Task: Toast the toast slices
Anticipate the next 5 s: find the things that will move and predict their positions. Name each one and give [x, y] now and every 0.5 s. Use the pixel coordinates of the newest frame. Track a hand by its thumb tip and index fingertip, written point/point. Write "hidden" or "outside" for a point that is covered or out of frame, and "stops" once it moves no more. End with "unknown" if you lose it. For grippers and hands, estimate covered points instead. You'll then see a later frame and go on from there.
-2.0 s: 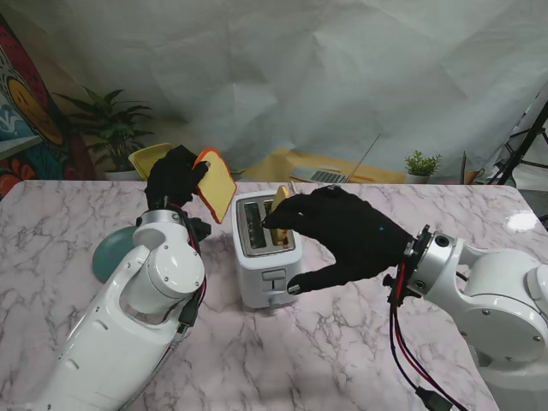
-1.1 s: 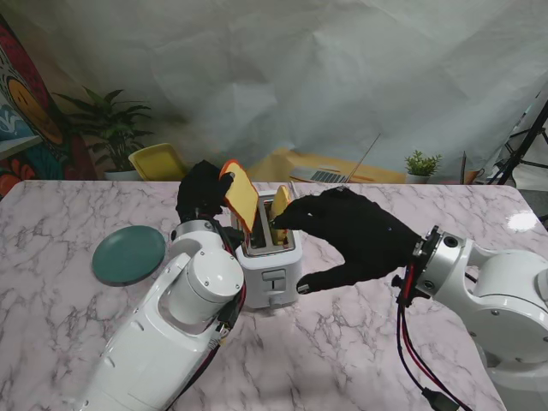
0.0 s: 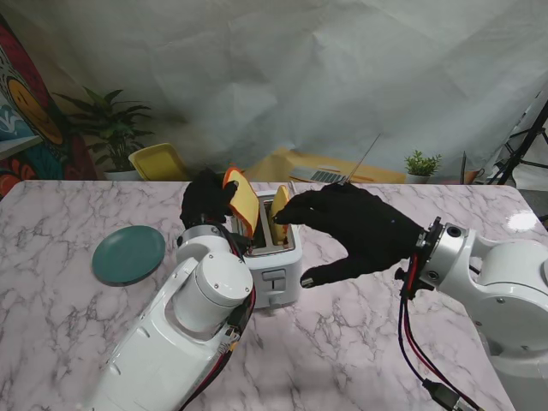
toast slice with orange crust: [241, 202] [241, 203] [239, 202] [239, 201] [240, 201] [241, 206] [241, 213] [242, 217] [244, 218] stops
left black-gloved robot hand: [235, 183]/[229, 183] [235, 184]/[229, 184] [234, 183]/[229, 184] [234, 183]/[229, 184] [235, 181]/[229, 183] [235, 187]/[229, 189] [235, 195]/[228, 197] [237, 203]/[228, 205] [244, 198]/[232, 206] [251, 194]/[232, 206] [248, 194]/[237, 205]

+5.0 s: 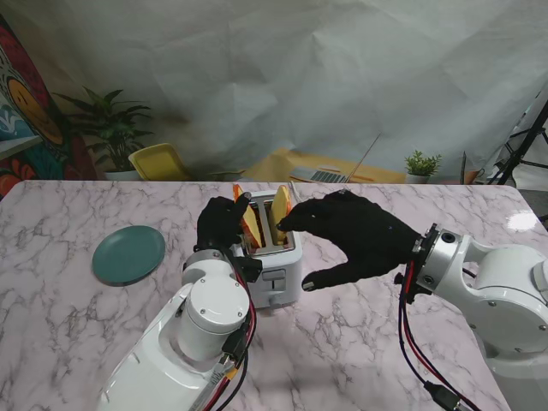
left black-gloved robot hand: [248, 194]/[237, 205] [242, 200]/[247, 209] [243, 191]/[248, 206] [212, 176]/[216, 162] [204, 239]/[212, 199] [217, 258]/[229, 216] [231, 258]/[243, 219] [236, 262]/[247, 224] stops
right black-gloved robot hand: [303, 286]/[277, 226] [304, 285]/[278, 226] [304, 285]/[278, 226] [307, 287]/[283, 226] [309, 292]/[286, 230] [308, 296]/[288, 234] [310, 300]/[289, 238] [304, 315]/[285, 254] [271, 343]/[256, 284] [252, 337]/[245, 288] [255, 325]/[251, 284]

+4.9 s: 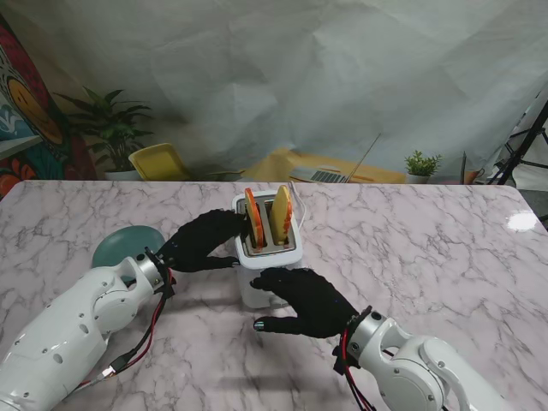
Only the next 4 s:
yellow toast slice: [281, 216] [282, 216] [278, 223] [278, 227] stops
left black-gloved robot hand: [239, 263]/[250, 224] [241, 263]/[252, 224] [238, 264]/[249, 224] [238, 264]/[249, 225] [237, 264]/[249, 225] [235, 263]/[246, 224] [230, 256]/[239, 216] [218, 262]/[218, 221] [209, 276]/[202, 237]
right black-gloved robot hand: [254, 325]/[251, 283] [257, 323]/[254, 286] [254, 325]/[253, 295] [254, 327]/[254, 300] [252, 328]/[250, 297] [251, 322]/[245, 277] [279, 304]/[276, 250] [316, 292]/[319, 236] [335, 293]/[341, 239]

